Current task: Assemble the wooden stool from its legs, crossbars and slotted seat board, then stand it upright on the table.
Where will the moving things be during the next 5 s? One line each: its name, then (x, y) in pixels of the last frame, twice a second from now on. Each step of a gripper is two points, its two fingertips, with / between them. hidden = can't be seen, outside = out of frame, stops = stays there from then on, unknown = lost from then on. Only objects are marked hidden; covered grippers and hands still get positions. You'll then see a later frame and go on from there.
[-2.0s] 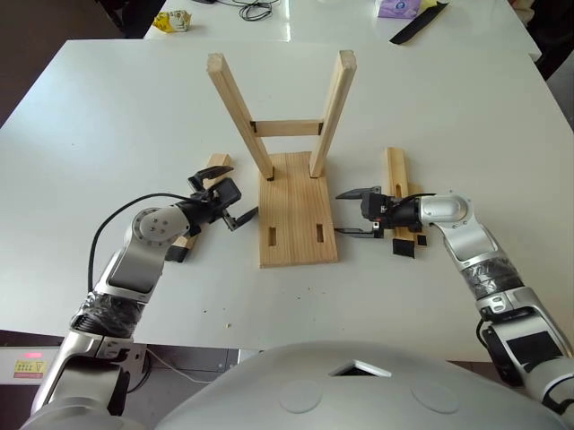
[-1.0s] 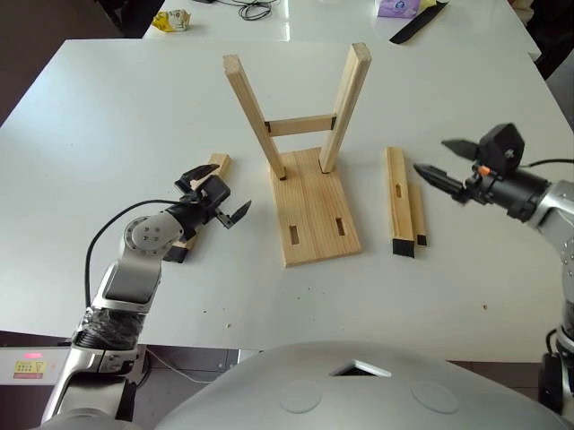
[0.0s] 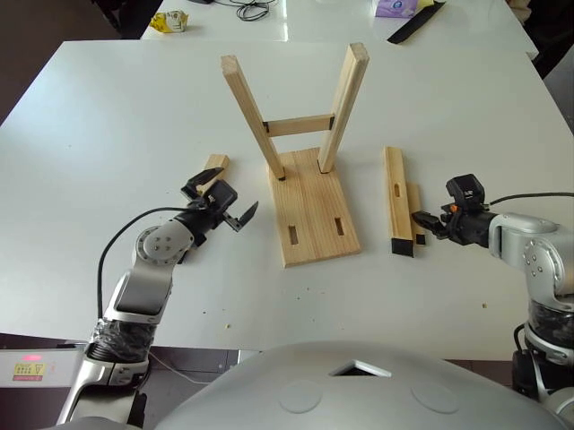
slotted wooden leg with black tip: (399, 202) (391, 200) (388, 200) (379, 200) stops
short wooden crossbar: (416, 214) (415, 214) (416, 212) (419, 208) (400, 161) (380, 115) (352, 139) (338, 146) (334, 155) (331, 164) (328, 170)
left gripper: (224, 168)/(258, 201) (229, 170)/(262, 203) (227, 168)/(261, 201) (222, 161)/(257, 193) (249, 114)/(275, 149) (275, 66)/(293, 105) (318, 110)/(332, 133) (339, 131)/(356, 167) (345, 136)/(360, 169) (351, 141)/(364, 172) (354, 145)/(364, 171)
right gripper: (417, 212)/(411, 215) (404, 221)/(399, 223) (409, 219)/(405, 222) (419, 214)/(414, 217) (408, 172)/(401, 183) (397, 129)/(388, 149) (371, 149)/(365, 174) (356, 156)/(353, 181) (352, 163)/(350, 187) (348, 170)/(346, 194) (346, 174)/(343, 198)

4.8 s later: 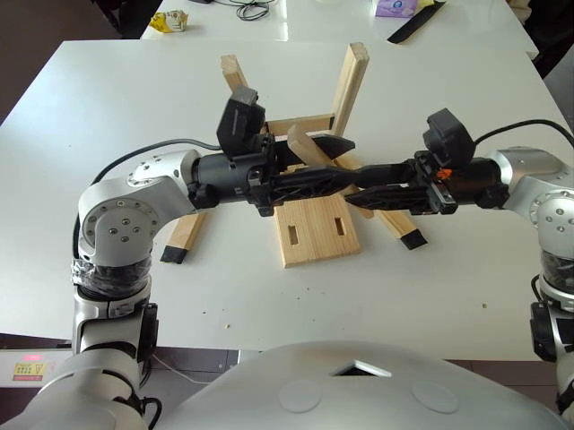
short wooden crossbar: (328, 169) (327, 170) (309, 165) (258, 156) (190, 160) (175, 167) (174, 174) (174, 191) (176, 196) (182, 211) (184, 177)
left gripper: (355, 144)/(367, 174) (352, 146)/(360, 167) (336, 141)/(340, 157) (285, 137)/(288, 155) (216, 148)/(218, 167) (200, 159)/(200, 177) (199, 167)/(199, 185) (198, 184)/(197, 201) (199, 189)/(198, 206) (205, 203)/(204, 220) (207, 171)/(206, 188)
right gripper: (346, 174)/(343, 198) (344, 174)/(342, 197) (348, 180)/(344, 207) (357, 191)/(350, 225) (365, 197)/(352, 235) (365, 201)/(350, 240) (364, 203)/(347, 242) stops

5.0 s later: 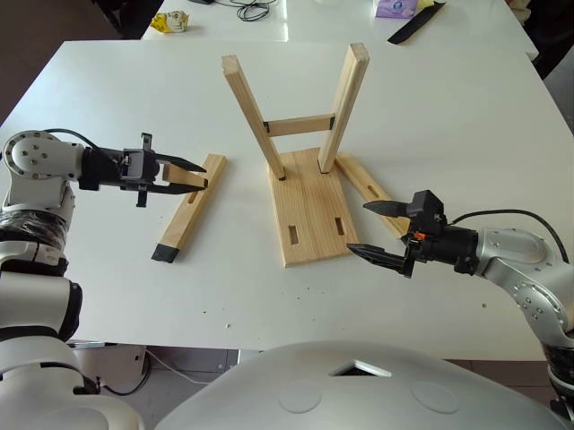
slotted wooden leg with black tip: (190, 208) (190, 208) (190, 208) (190, 208) (191, 211) (191, 218) (193, 227) (201, 226) (209, 226) (220, 227) (232, 225)
short wooden crossbar: (184, 177) (182, 180) (181, 172) (177, 177) (175, 188) (173, 197) (175, 200) (185, 199) (195, 199) (208, 199) (221, 196)
left gripper: (207, 171)/(206, 188) (206, 174)/(204, 190) (205, 167)/(204, 184) (201, 173)/(198, 190) (199, 182)/(197, 200) (197, 191)/(194, 208) (199, 194)/(197, 210) (208, 191)/(208, 206) (218, 187)/(219, 203) (229, 184)/(232, 199) (240, 180)/(245, 193)

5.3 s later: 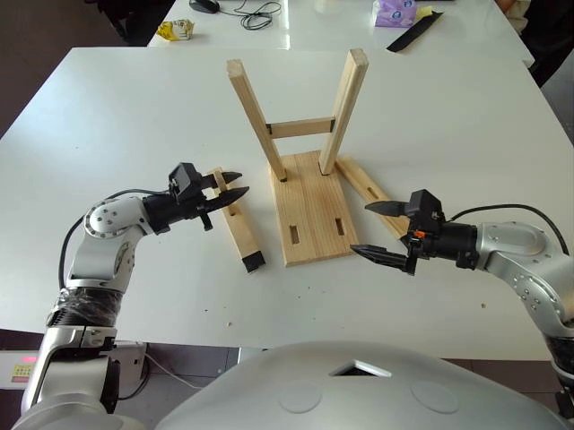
left gripper: (242, 175)/(249, 188) (242, 179)/(251, 196) (241, 183)/(253, 204) (238, 182)/(252, 207) (226, 158)/(241, 187) (226, 142)/(242, 172) (230, 128)/(245, 155) (234, 109)/(248, 132) (226, 56)/(242, 85) (235, 67)/(251, 94) (244, 77)/(259, 102)

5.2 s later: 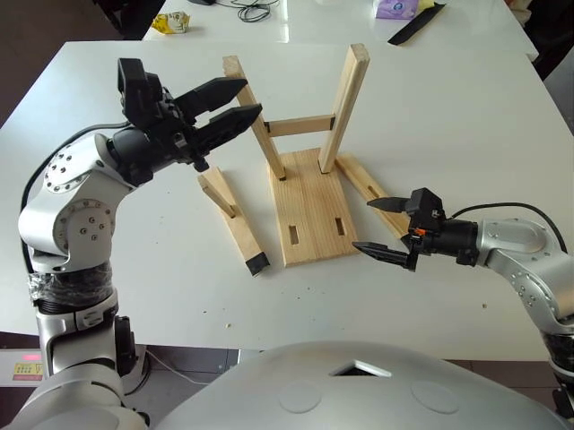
left gripper: (248, 81)/(263, 106) (292, 197)/(301, 222) (273, 249)/(280, 271) (252, 266)/(253, 292) (272, 226)/(277, 250) (269, 252)/(271, 275) (259, 260)/(258, 284) (248, 248)/(248, 273) (236, 224)/(248, 239) (225, 224)/(250, 228) (227, 229)/(255, 230)
right gripper: (366, 203)/(352, 243) (369, 203)/(353, 242) (369, 204)/(352, 244) (369, 204)/(352, 243) (368, 205)/(352, 245) (367, 205)/(351, 244) (367, 205)/(351, 243) (368, 205)/(352, 243) (371, 212)/(354, 250) (377, 217)/(358, 255) (378, 219)/(359, 257)

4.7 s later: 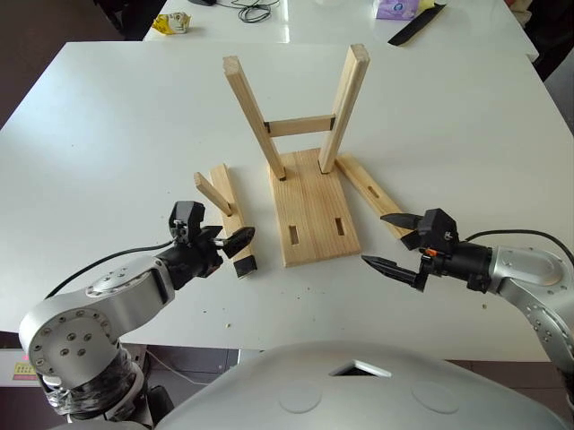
slotted wooden leg with black tip: (232, 220) (232, 220) (232, 220) (232, 220) (221, 210) (203, 191) (198, 185) (196, 185) (196, 184) (198, 176) (200, 168)
short wooden crossbar: (213, 193) (213, 193) (213, 193) (213, 193) (204, 181) (189, 160) (184, 153) (177, 154) (175, 153) (177, 145) (180, 137)
left gripper: (224, 228)/(255, 228) (229, 231)/(255, 230) (233, 234)/(255, 232) (233, 232)/(254, 230) (222, 225)/(234, 221) (205, 209)/(215, 202) (199, 204)/(209, 198) (195, 203)/(209, 199) (195, 204)/(209, 202) (194, 198)/(208, 195) (194, 193)/(206, 188)
right gripper: (379, 218)/(361, 256) (377, 220)/(358, 258) (374, 221)/(356, 260) (371, 222)/(353, 261) (373, 219)/(353, 257) (374, 217)/(354, 254) (375, 214)/(356, 251) (376, 213)/(357, 250) (377, 212)/(357, 249) (378, 209)/(358, 246) (380, 207)/(359, 243)

